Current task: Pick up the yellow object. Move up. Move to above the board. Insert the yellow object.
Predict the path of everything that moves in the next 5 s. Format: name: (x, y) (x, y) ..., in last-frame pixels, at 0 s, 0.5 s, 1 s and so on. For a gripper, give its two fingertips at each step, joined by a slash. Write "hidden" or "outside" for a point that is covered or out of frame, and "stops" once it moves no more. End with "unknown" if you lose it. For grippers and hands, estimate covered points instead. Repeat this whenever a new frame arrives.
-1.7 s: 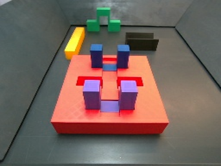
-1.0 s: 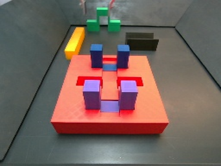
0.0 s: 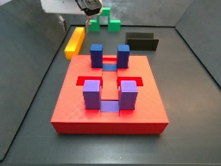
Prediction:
yellow rectangular bar: (75, 43) (75, 43) (75, 43) (75, 43) (75, 43) (76, 43) (78, 43) (77, 42) (77, 41) (75, 31) (75, 21)
gripper: (86, 31)/(66, 30) (87, 35)/(66, 35) (90, 39)/(70, 38) (89, 42)/(69, 41) (89, 42)/(69, 41) (88, 43)/(68, 42) (83, 42)/(74, 42) (83, 42)/(74, 42) (83, 42)/(74, 41) (80, 32)/(71, 32) outside

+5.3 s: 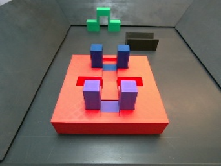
yellow rectangular bar: hidden hidden hidden hidden hidden (132, 13) (129, 23) (117, 44) (111, 55) (110, 59) (111, 69)
gripper: outside outside outside outside outside outside (136, 19)/(116, 18) (124, 43)/(107, 42) (119, 54)/(102, 52) (118, 55)/(101, 54) (117, 64)/(101, 63)

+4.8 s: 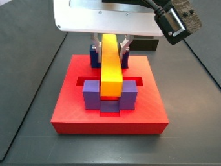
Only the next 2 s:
yellow rectangular bar: (111, 63) (111, 77) (111, 82) stops
gripper: (118, 60)/(102, 60) (117, 74)/(101, 73) (117, 78)/(102, 77) stops

